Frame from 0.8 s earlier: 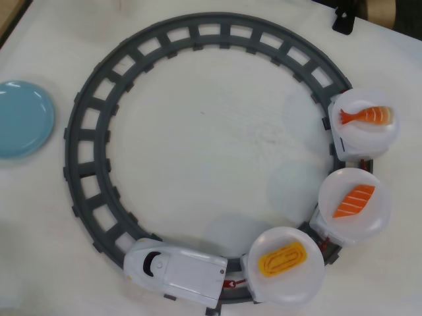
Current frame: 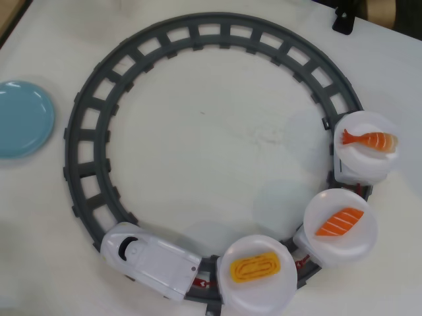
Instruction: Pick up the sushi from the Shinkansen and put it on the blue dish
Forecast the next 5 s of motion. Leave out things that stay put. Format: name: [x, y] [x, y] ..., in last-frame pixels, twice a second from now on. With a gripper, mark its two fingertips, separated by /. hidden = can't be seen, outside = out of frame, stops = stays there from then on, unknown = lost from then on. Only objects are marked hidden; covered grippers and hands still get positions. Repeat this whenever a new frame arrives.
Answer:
yellow egg sushi: [255, 267] [237, 267] [218, 267] [200, 267] [183, 262] [166, 256] [150, 249] [135, 240] [122, 230] [114, 220] [84, 177]
salmon sushi: [340, 223] [327, 234] [314, 245] [301, 256] [284, 263] [267, 269] [250, 273] [231, 274] [212, 274] [196, 272] [179, 267]
shrimp sushi: [372, 141] [369, 157] [367, 173] [364, 189] [357, 203] [349, 217] [338, 230] [326, 243] [313, 253] [299, 262] [283, 269]
white toy Shinkansen engine: [151, 261] [138, 250] [126, 239] [113, 228] [104, 215] [95, 202] [88, 187] [84, 171] [82, 156] [81, 142] [82, 128]
train car with white plate: [257, 275] [238, 276] [220, 276] [201, 276] [184, 272] [166, 267] [151, 259] [136, 250] [122, 239] [111, 228] [100, 215]
train car with white plate: [340, 227] [326, 238] [313, 249] [299, 259] [283, 266] [267, 272] [249, 276] [231, 278] [212, 278] [196, 276] [179, 271]
train car with white plate: [366, 146] [363, 162] [360, 177] [357, 192] [350, 206] [343, 219] [334, 232] [322, 244] [309, 254] [295, 261] [280, 268]
white robot gripper: outside outside outside outside outside [92, 215]/[78, 244] [106, 221]/[90, 247] [112, 222]/[95, 247] [118, 217]/[102, 241] [118, 211]/[104, 230] [88, 167]/[79, 188]

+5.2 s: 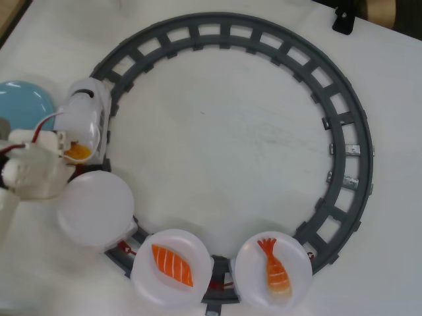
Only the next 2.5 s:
yellow egg sushi: [66, 150] [8, 109] [6, 117] [8, 114] stops
salmon sushi: [172, 265] [155, 257] [139, 248] [125, 238] [112, 224] [100, 210]
shrimp sushi: [276, 271] [257, 276] [237, 278] [217, 279] [198, 277] [178, 272]
white toy Shinkansen engine: [82, 122] [85, 107] [90, 94] [98, 82] [107, 71] [117, 61]
train car with white plate: [96, 210] [88, 194] [82, 178] [78, 163] [76, 147] [77, 131]
train car with white plate: [172, 269] [155, 261] [139, 252] [125, 242] [112, 229] [100, 215]
train car with white plate: [273, 271] [255, 275] [235, 278] [217, 278] [198, 276] [179, 272]
white robot gripper: [69, 140]/[63, 163] [10, 99]/[9, 120] [9, 109]/[9, 128] [5, 101]/[8, 126] outside outside

